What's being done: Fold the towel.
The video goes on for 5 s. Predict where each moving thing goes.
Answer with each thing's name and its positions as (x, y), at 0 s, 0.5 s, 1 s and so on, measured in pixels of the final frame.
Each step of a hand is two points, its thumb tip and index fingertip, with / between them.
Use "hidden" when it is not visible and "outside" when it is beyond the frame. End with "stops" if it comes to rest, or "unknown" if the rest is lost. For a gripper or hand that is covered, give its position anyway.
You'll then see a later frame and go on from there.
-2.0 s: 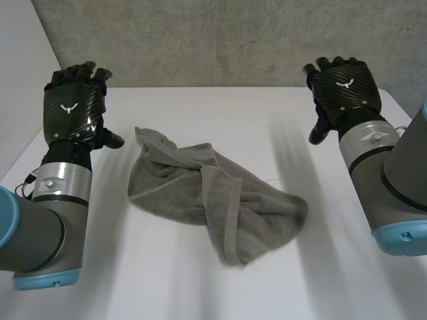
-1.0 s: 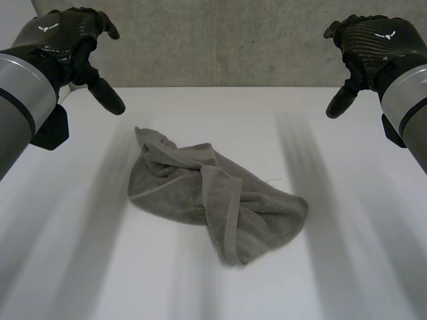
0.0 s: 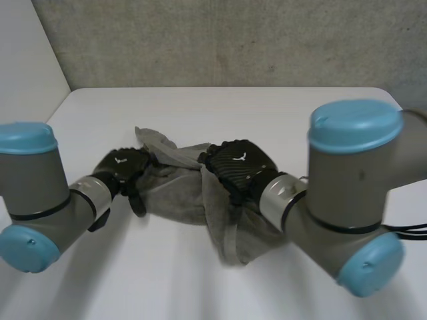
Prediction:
gray towel: (215, 195) (216, 193) (218, 194) (215, 205) (220, 209) (224, 134) (231, 64) (233, 166) (250, 189) (259, 191) (259, 191)
left robot hand: (142, 214)/(156, 162) (148, 211)/(164, 170) (150, 190)/(156, 177) (152, 192)/(159, 177) (149, 197)/(159, 181) (143, 191)/(154, 172) outside (159, 175)/(168, 151) (157, 184)/(169, 154) (160, 199)/(171, 174) (154, 202)/(162, 174)
right robot hand: (232, 219)/(199, 160) (247, 212)/(234, 181) (302, 206)/(285, 174) (346, 225)/(309, 171) (283, 229)/(261, 185) (266, 205)/(257, 180) outside (284, 195)/(267, 170) (322, 188)/(309, 166) (334, 190)/(322, 169) (333, 193)/(320, 172)

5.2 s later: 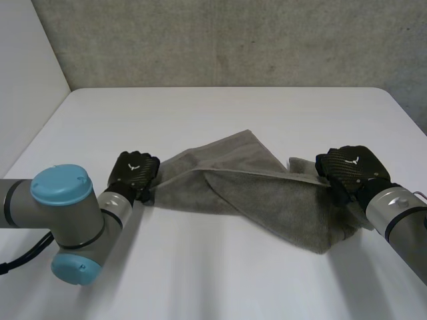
gray towel: (259, 191) (260, 191) (223, 152) (230, 59) (230, 105) (225, 185) (225, 185) (210, 67) (192, 118) (218, 98) (224, 148)
left robot hand: (150, 201)/(157, 172) (149, 200)/(155, 180) (99, 72)/(104, 53) (94, 48)/(95, 31) (99, 98)/(101, 79) (106, 162)/(111, 142) (104, 165)/(109, 146) (8, 23)/(10, 3) (69, 65)/(71, 48) outside (87, 135)/(92, 116)
right robot hand: (333, 193)/(320, 173) (335, 192)/(323, 171) (324, 145)/(308, 124) (323, 89)/(307, 61) (322, 133)/(306, 106) (319, 192)/(306, 167) (321, 185)/(310, 162) outside (318, 75)/(305, 52) outside (351, 137)/(337, 116)

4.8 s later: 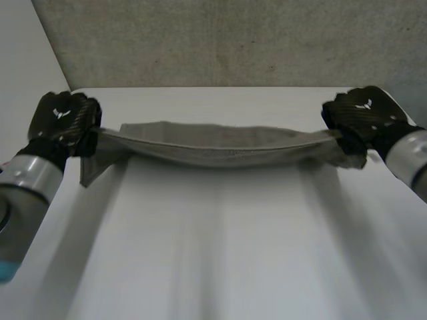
gray towel: (220, 146) (230, 150) (228, 185) (230, 189) (230, 189) (225, 185) (232, 190) (237, 194) (236, 193) (244, 191) (211, 195)
left robot hand: (93, 142)/(99, 124) (77, 125)/(83, 103) (122, 147)/(127, 132) (121, 153)/(131, 103) (119, 179)/(124, 123) (120, 177)/(121, 119) (119, 178)/(121, 120) (120, 179)/(122, 122) (127, 183)/(130, 125) (127, 177)/(130, 118) (143, 143)/(143, 76)
right robot hand: (339, 141)/(326, 121) (370, 130)/(355, 109) (340, 163)/(330, 146) (350, 174)/(330, 123) (345, 217)/(324, 163) (354, 208)/(342, 184) (267, 205)/(249, 176) (217, 209)/(194, 173) (312, 240)/(289, 187) (311, 183)/(299, 157) (204, 195)/(173, 159)

